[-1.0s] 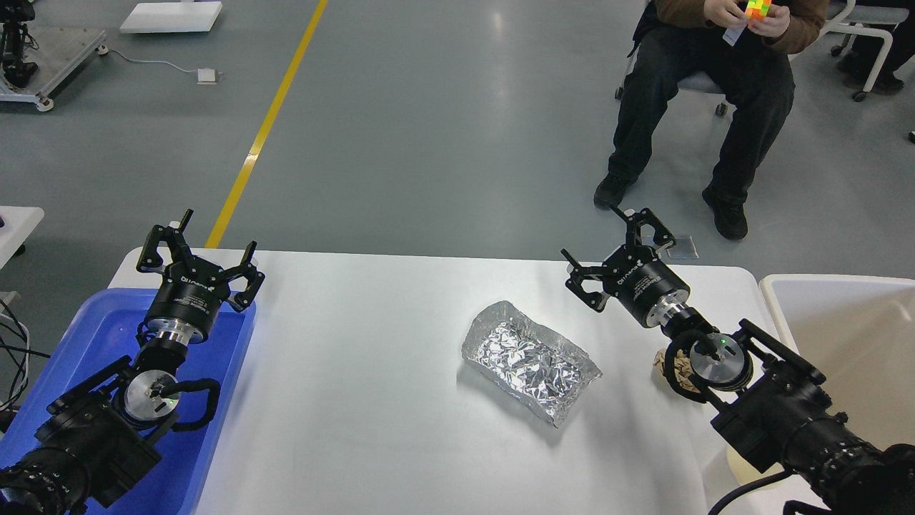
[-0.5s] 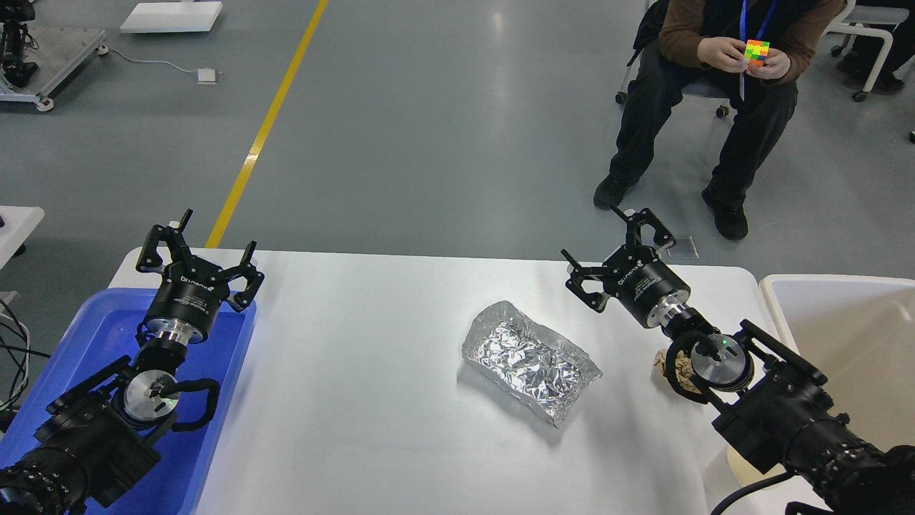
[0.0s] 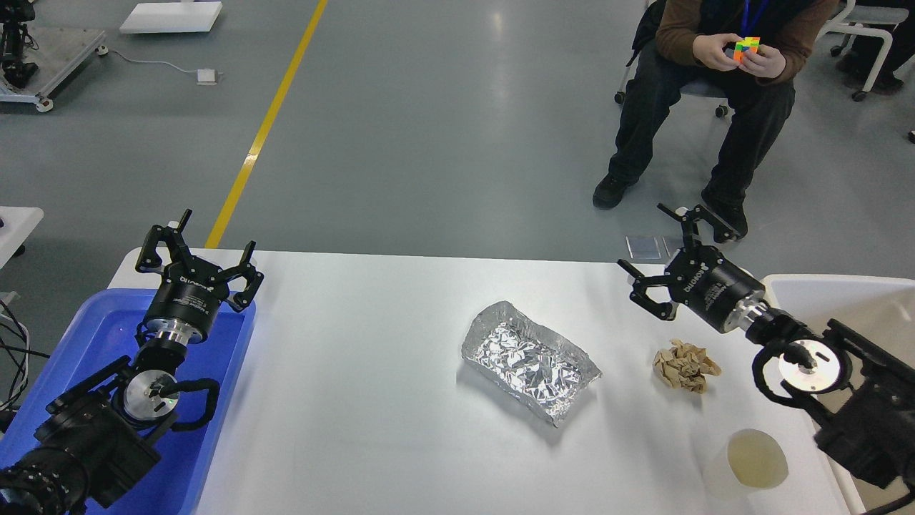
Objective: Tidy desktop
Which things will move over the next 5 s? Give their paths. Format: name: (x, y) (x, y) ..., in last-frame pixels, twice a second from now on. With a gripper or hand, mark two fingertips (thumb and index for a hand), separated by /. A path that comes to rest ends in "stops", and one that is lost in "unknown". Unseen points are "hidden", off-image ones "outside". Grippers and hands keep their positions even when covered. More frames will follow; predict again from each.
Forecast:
white paper cup: (745, 465) (745, 465) (745, 465) (745, 465) (745, 465) (745, 465) (745, 466) (749, 466) (766, 437) (804, 402) (864, 336)
Rubik's cube: (746, 50) (741, 59) (744, 60) (747, 55) (747, 55) (744, 59) (748, 59) (746, 60) (740, 59) (737, 61) (744, 68)
hand on the right: (759, 49)/(746, 56) (753, 57)/(741, 63) (756, 57)/(745, 66) (760, 58)/(749, 67) (760, 57)/(748, 63) (756, 57)/(746, 64) (761, 59)/(752, 69) (758, 58)/(748, 65) (754, 58)/(741, 69) (751, 57)/(740, 71) (760, 67)/(748, 81)
robot's right gripper: (661, 204)/(622, 251) (746, 197)/(716, 255) (770, 270)/(775, 320) (783, 369)/(819, 399) (771, 432)/(812, 455) (757, 441)/(797, 463) (745, 448)/(768, 460) (751, 446)/(751, 446) (761, 435)/(761, 435) (809, 388)/(809, 388) (875, 325)/(875, 325)

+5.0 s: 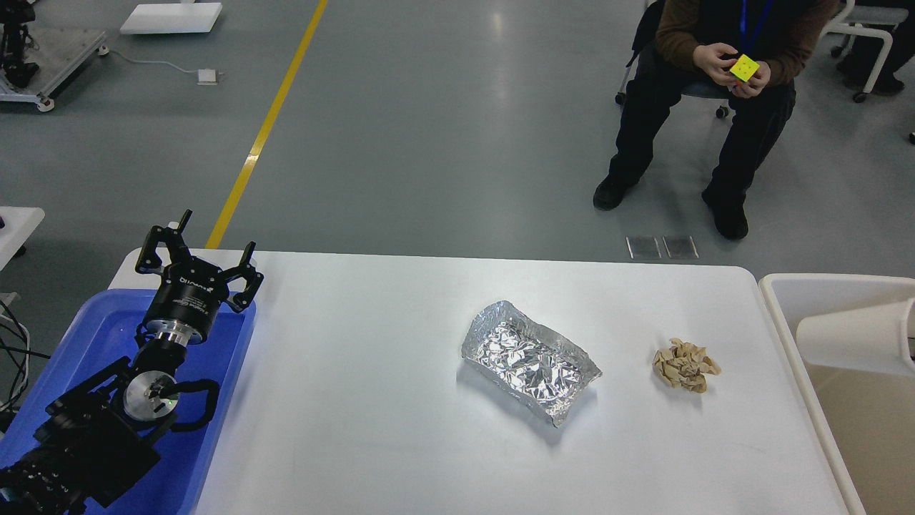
white paper cup: (861, 338) (895, 322) (908, 318) (906, 338) (904, 366) (883, 395) hidden hidden hidden hidden hidden
hand on the left: (735, 51)/(735, 63) (739, 51)/(735, 64) (742, 52)/(733, 64) (738, 55)/(732, 68) (734, 57)/(732, 73) (736, 61)/(733, 74) (729, 66)/(728, 81) (726, 64)/(725, 84) (725, 63)/(721, 86) stops
robot's right gripper: (872, 328)/(872, 328) outside outside outside outside outside outside (910, 297)/(876, 347) (836, 190)/(787, 236) (725, 146)/(675, 189) (642, 167)/(593, 204)

